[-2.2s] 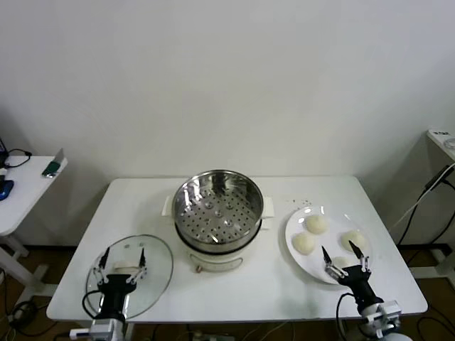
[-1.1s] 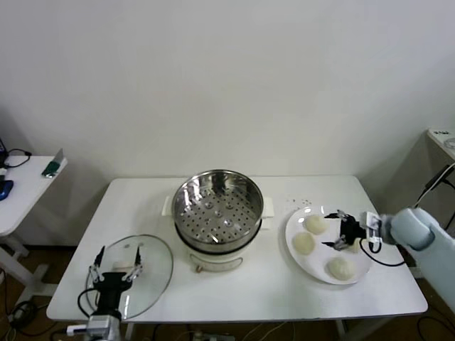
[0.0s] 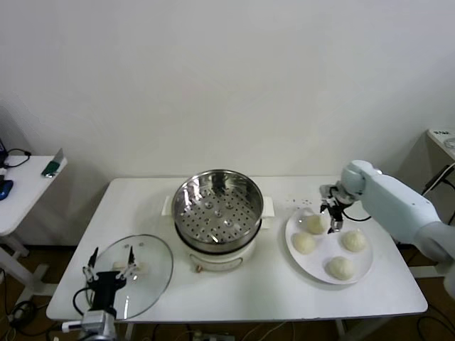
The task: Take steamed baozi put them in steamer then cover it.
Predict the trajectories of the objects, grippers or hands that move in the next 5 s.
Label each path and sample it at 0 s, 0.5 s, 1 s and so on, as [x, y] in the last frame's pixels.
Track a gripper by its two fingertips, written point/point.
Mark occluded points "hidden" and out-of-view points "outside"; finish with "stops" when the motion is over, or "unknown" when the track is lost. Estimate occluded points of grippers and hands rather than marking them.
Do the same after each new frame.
white baozi: [316, 224] [315, 223] [311, 220] [281, 205] [252, 191] [223, 177] [221, 194] stops
robot's left gripper: [97, 249]/[130, 248] [96, 251]/[129, 249] [91, 253]/[124, 251] [90, 255]/[124, 253] [90, 256]/[124, 254] [87, 254]/[121, 251] [80, 257]/[115, 252] [79, 257]/[113, 253] [86, 260]/[120, 256] [88, 262]/[122, 259] [85, 263]/[120, 261]
robot's right gripper: [319, 212]/[325, 233] [312, 214]/[318, 233] [310, 210]/[316, 226] [288, 172]/[299, 187] [235, 155]/[253, 165] [211, 178]/[232, 181] [210, 195]/[231, 195] [209, 190]/[235, 190] [234, 159]/[260, 170] [295, 179]/[308, 202] [306, 215]/[314, 239]

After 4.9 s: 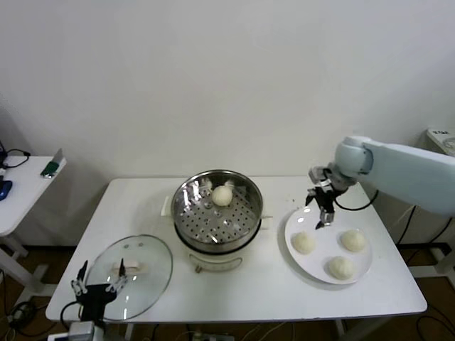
white baozi: [304, 243] [304, 243] [304, 243] [303, 240] [279, 210] [252, 176] [220, 180] [201, 206] [197, 217] stops
robot's left gripper: [86, 262]/[121, 259] [84, 267]/[119, 265] [84, 269]/[118, 266] [85, 271]/[120, 269] [91, 269]/[125, 268] [97, 265]/[130, 264] [98, 267]/[132, 266] [95, 265]/[129, 265] [94, 262]/[128, 261] [93, 263]/[127, 261] [90, 267]/[124, 265]
robot's right gripper: [306, 210]/[314, 234] [303, 228]/[310, 251] [302, 232]/[308, 254] [302, 230]/[306, 249] [299, 192]/[303, 211] [260, 154]/[262, 174] [215, 174]/[217, 194] [199, 202]/[202, 222] [199, 202]/[202, 225] [241, 187]/[248, 211] [302, 214]/[312, 239]

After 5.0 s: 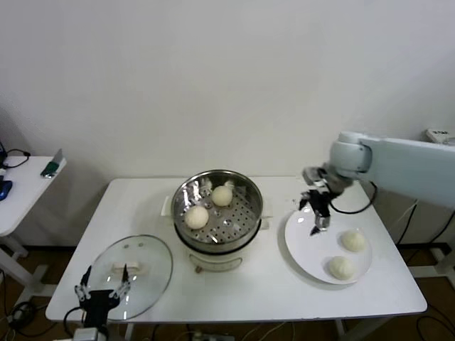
white baozi: [341, 268] [341, 268] [341, 267] [338, 263] [328, 241] [290, 196] [242, 195] [234, 209] [227, 224] [221, 235] [221, 235]
robot's right gripper: [302, 214]/[312, 239] [332, 245]/[344, 271] [335, 255]/[347, 281] [335, 257]/[344, 276] [321, 233]/[333, 251] [277, 184]/[296, 195] [223, 202]/[246, 205] [211, 232]/[234, 232] [206, 235]/[235, 234] [221, 202]/[249, 209] [292, 185]/[307, 207]

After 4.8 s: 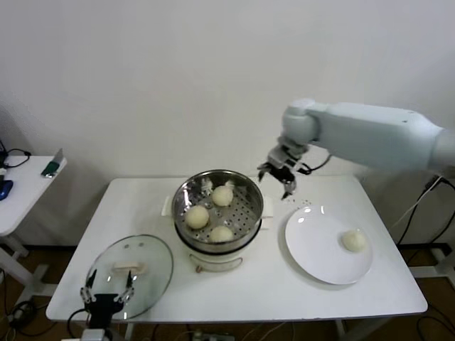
white baozi: [353, 241] [353, 241] [353, 241] [353, 240] [352, 240] [344, 236] [310, 217] [276, 198] [246, 186] [239, 200] [240, 210]
robot's left gripper: [95, 271]/[128, 271] [91, 274]/[125, 274] [88, 279]/[122, 279] [88, 281]/[121, 282] [88, 283]/[121, 283] [88, 285]/[121, 285] [96, 283]/[129, 283] [105, 272]/[138, 274] [108, 268]/[141, 269] stops
robot's right gripper: [261, 183]/[282, 202] [321, 203]/[332, 227] [340, 224]/[349, 247] [346, 225]/[354, 248] [348, 229]/[356, 251] [349, 230]/[355, 249] [332, 199]/[337, 217] [283, 163]/[286, 181] [243, 177]/[246, 195] [237, 194]/[240, 211] [238, 200]/[242, 220]

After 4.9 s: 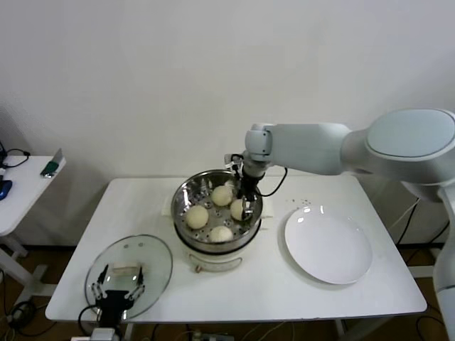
robot's left gripper: [107, 266]/[139, 268] [106, 264]/[139, 266] [102, 263]/[135, 266] [97, 258]/[130, 260] [92, 256]/[126, 260] [96, 244]/[122, 259] [114, 253]/[123, 272] [122, 254]/[128, 273] [123, 248]/[128, 266] [122, 244]/[127, 259] [126, 248]/[128, 253]
robot's right gripper: [238, 201]/[241, 219] [239, 194]/[243, 216] [237, 162]/[238, 186] [249, 144]/[243, 169] [275, 145]/[259, 165] [308, 166]/[286, 179] [335, 192]/[311, 201] [342, 202]/[317, 209] [340, 205]/[315, 213] [336, 206]/[311, 214] [335, 204]/[310, 211]

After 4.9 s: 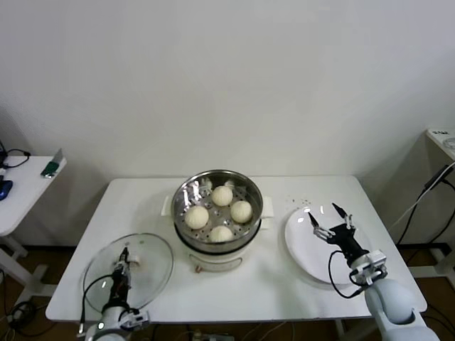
glass lid with white handle: [128, 274] [110, 261] [92, 248] [121, 223] [169, 203] [203, 202] [218, 203] stops
robot's left gripper: [126, 247]/[128, 254] [121, 245]/[122, 247] [91, 228]/[92, 230] [105, 192]/[106, 194] [159, 178]/[159, 180] [198, 178]/[199, 180] [216, 177]/[217, 179] [216, 179]/[216, 181] [215, 182]/[215, 184] [215, 182]/[215, 184] [213, 180]/[214, 191]
robot's right gripper: [335, 204]/[310, 212] [336, 201]/[312, 210] [336, 198]/[312, 206] [331, 194]/[308, 203] [329, 195]/[306, 202] [334, 197]/[311, 205] [338, 199]/[314, 206] [340, 199]/[316, 206] stops

